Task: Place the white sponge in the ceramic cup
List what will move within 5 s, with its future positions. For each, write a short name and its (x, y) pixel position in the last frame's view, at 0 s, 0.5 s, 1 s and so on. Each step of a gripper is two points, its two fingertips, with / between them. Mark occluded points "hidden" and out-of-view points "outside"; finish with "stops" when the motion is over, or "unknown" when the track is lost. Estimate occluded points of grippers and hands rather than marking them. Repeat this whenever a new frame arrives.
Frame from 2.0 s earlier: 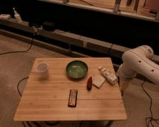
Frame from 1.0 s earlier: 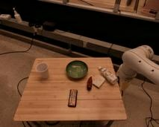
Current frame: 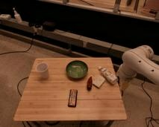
white plastic bottle: (109, 76) (109, 76) (109, 76) (109, 76) (109, 76) (109, 76) (109, 76) (107, 73) stops
robot's right gripper: (122, 90)/(119, 75) (122, 90)/(119, 75) (115, 84)/(110, 71) (116, 81)/(110, 70) (115, 81)/(108, 71) (108, 86)/(100, 76) (112, 85)/(102, 78) (108, 83)/(98, 75) (108, 85)/(98, 77) (105, 82)/(98, 76) (100, 80)/(99, 79)

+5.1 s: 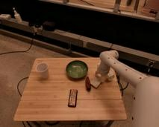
white sponge: (96, 82) (102, 80) (102, 74) (79, 63) (68, 64) (64, 61) (61, 59) (57, 56) (52, 57) (46, 58) (42, 60)
robot's right gripper: (100, 80)/(99, 79) (106, 79)/(106, 78) (108, 72)/(107, 71) (85, 61)/(84, 60) (73, 61)/(72, 61) (73, 62)/(72, 61) (70, 59)/(70, 59) (63, 54)/(63, 53) (57, 54)/(56, 53) (53, 55)/(52, 55) (47, 57)/(47, 56)

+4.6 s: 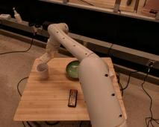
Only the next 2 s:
white sponge: (45, 58) (41, 61) (39, 63) (40, 64) (41, 67)
robot's right gripper: (52, 55)/(51, 55) (47, 58)/(46, 57) (50, 64)/(42, 56) (50, 65)/(39, 55) (50, 66)/(39, 56)

